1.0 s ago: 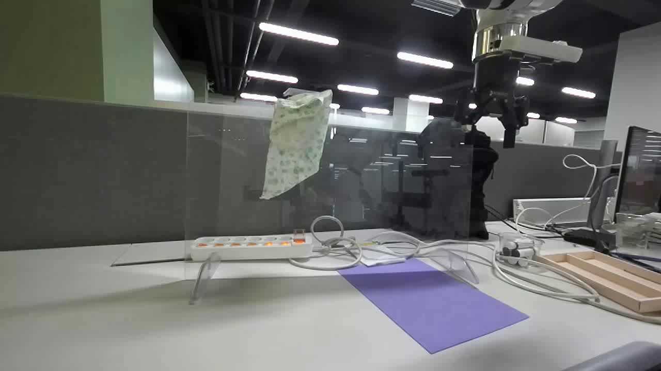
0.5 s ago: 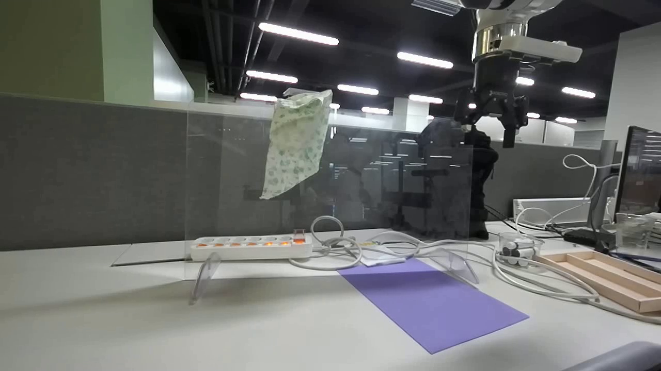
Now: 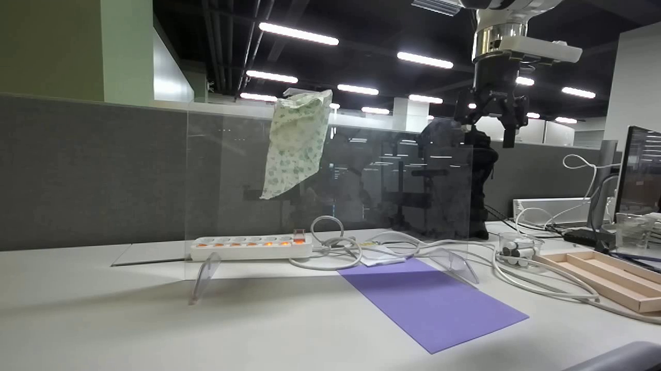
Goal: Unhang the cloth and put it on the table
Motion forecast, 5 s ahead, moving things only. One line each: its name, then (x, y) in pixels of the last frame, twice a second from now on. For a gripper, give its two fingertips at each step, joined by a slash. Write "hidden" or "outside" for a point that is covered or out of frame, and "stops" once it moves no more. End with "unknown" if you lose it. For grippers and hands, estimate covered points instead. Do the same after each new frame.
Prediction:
green patterned cloth: (296, 141) (296, 141) (296, 141) (296, 141) (296, 141) (296, 142) (295, 143) (294, 142) (294, 144) (314, 192) (340, 256)
gripper: (506, 147)/(471, 145) (469, 140)/(437, 139) (390, 111)/(358, 107) (352, 86)/(316, 77) (338, 85)/(304, 75) (320, 95)/(285, 86) (333, 98)/(298, 88) (330, 110)/(302, 102) (314, 109)/(303, 106) (301, 128)/(300, 128) (336, 181)/(336, 181)

